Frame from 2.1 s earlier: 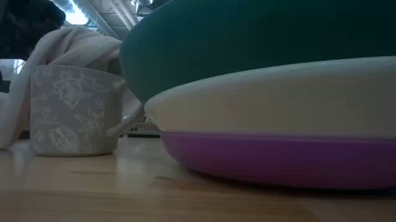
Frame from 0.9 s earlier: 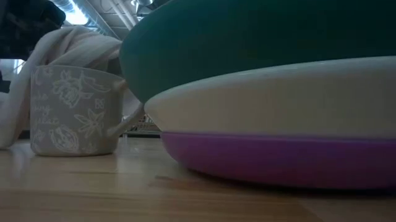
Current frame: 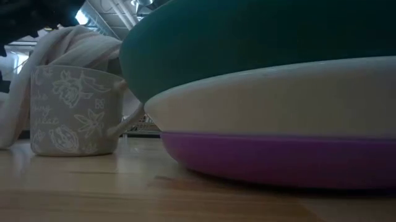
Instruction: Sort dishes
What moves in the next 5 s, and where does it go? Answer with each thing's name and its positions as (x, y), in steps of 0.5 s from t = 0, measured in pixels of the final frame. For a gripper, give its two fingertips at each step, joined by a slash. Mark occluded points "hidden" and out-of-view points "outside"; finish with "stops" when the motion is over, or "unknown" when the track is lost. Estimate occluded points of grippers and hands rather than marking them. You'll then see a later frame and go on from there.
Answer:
teal plate: (278, 52) (278, 52) (278, 52) (278, 52) (278, 52) (278, 52) (278, 52) (280, 54) (284, 58) (287, 58) (282, 39)
robot's left gripper: outside outside outside outside outside (117, 2)/outside outside (126, 35)/(88, 28) (158, 68)/(127, 77) (155, 96)/(128, 107) (177, 47)/(175, 47)
robot's right gripper: (321, 52)/(318, 56) (320, 51)/(317, 55) (320, 51)/(317, 55) (320, 52)/(317, 55) (322, 49)/(319, 53) (327, 45)/(325, 50) stops

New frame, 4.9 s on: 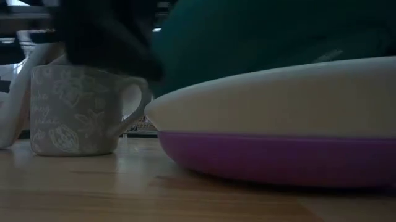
teal plate: (285, 42) (269, 30) (243, 16) (217, 3) (192, 49) (192, 51) (196, 26) (196, 3) (197, 2) (201, 2) (204, 6)
robot's left gripper: (161, 68)/(158, 69) outside outside outside (209, 15)/(209, 15) (210, 25)/(210, 25) (213, 31)/(213, 31) (207, 36)/(207, 36) (205, 37)/(205, 37) (205, 38)/(205, 38) (205, 37)/(206, 41)
robot's right gripper: (327, 46)/(324, 51) (330, 4)/(326, 9) outside outside (324, 4)/(321, 7) (303, 3)/(303, 6) (279, 3)/(279, 7) outside outside/(244, 0) (234, 0)/(239, 10) (236, 10)/(237, 11)

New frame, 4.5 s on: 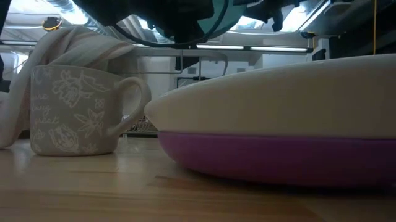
teal plate: (201, 2) (204, 6) (206, 10) (184, 42) (175, 62) (173, 76) (171, 94) stops
robot's left gripper: (205, 38)/(205, 38) (205, 37)/(206, 41) (203, 15)/(209, 23) outside outside outside outside stops
robot's right gripper: (234, 0)/(239, 10) (236, 10)/(237, 11) (239, 17)/(240, 17) (213, 37)/(214, 37) (202, 47)/(203, 47) (202, 58)/(203, 58) (195, 71)/(196, 71) (194, 73)/(200, 70) (198, 73)/(205, 71) (202, 70)/(209, 68) (197, 61)/(204, 59)

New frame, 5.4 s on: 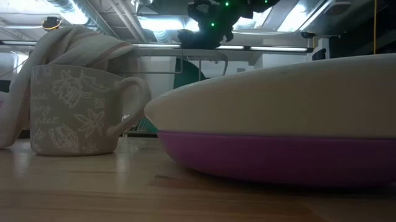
robot's left gripper: outside outside outside outside (191, 8)/outside (190, 9)/outside stops
robot's right gripper: (191, 53)/(198, 51) (223, 35)/(229, 33) (296, 30)/(302, 30) (302, 86)/(305, 90) (291, 112)/(293, 117) (294, 121)/(294, 124) (298, 134)/(298, 135) (297, 132)/(297, 133) (298, 127)/(297, 129) (300, 126)/(299, 128) (300, 125)/(300, 125)

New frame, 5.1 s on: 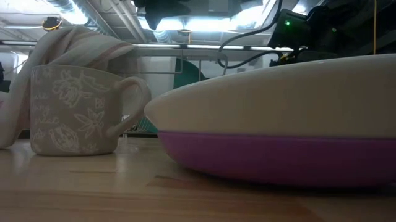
robot's left gripper: (189, 11)/outside (189, 11)/outside (189, 11)/outside (189, 11)/outside (189, 11)/outside (189, 11)/outside (189, 11)/outside (189, 11)/outside (188, 13)/(187, 2) (186, 17)/(185, 6) (185, 19)/(184, 8)
robot's right gripper: (300, 125)/(300, 125) (300, 125)/(300, 128) (300, 128)/(300, 129) (294, 124)/(294, 124) (290, 117)/(290, 117) (289, 108)/(289, 108) (289, 101)/(289, 101) (295, 99)/(295, 100) (291, 108)/(293, 113) (287, 123)/(289, 128) (289, 126)/(291, 130)

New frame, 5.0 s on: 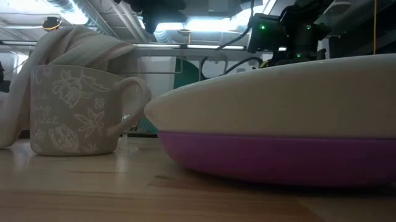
robot's left gripper: (185, 19)/(184, 8) (185, 19)/(184, 8) (185, 19)/(183, 8) (185, 19)/(183, 8) (185, 18)/(183, 9) (186, 18)/(183, 9) (204, 12)/(202, 5) (221, 19)/(220, 15) (229, 34)/(229, 31) (230, 38)/(230, 35) (230, 38)/(230, 35)
robot's right gripper: (289, 126)/(291, 130) (289, 127)/(289, 127) (298, 125)/(298, 125) (294, 109)/(294, 109) (284, 93)/(284, 93) (295, 98)/(295, 98) (285, 86)/(285, 86) (273, 67)/(273, 67) (284, 77)/(284, 77) (294, 84)/(294, 84) (298, 84)/(298, 84)

